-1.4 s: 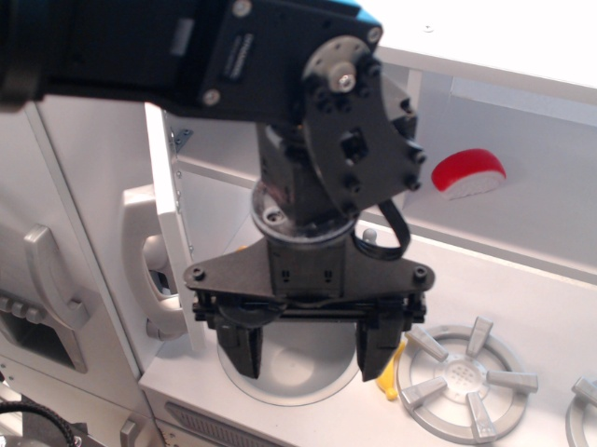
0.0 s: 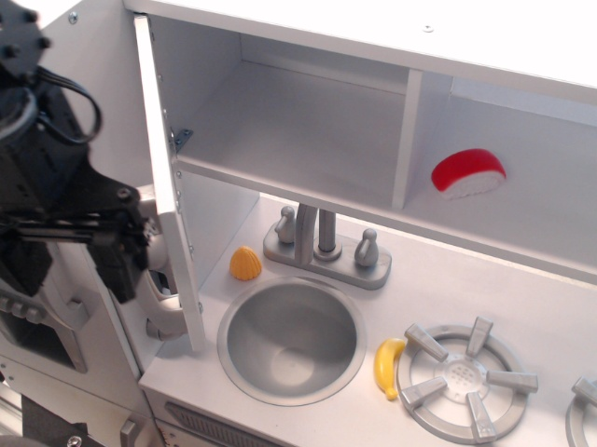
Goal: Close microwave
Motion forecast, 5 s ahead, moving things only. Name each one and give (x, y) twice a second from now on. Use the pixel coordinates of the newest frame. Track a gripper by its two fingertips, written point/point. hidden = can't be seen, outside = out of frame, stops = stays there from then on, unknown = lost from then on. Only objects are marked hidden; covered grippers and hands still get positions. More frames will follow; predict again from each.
white microwave door with gray handle: (167, 177) (183, 174) (209, 166) (229, 157) (241, 150) (244, 148) (252, 142) (264, 131) (270, 122) (273, 117) (274, 115)
black robot gripper: (30, 295)/(126, 302) (77, 287)/(176, 289) (146, 273)/(248, 268) (243, 252)/(341, 246) (253, 252)/(350, 249) (183, 287)/(282, 293) (190, 243)/(281, 239) (222, 201)/(308, 191) (256, 167)/(339, 152) (259, 148)/(338, 127) (251, 164)/(332, 147)

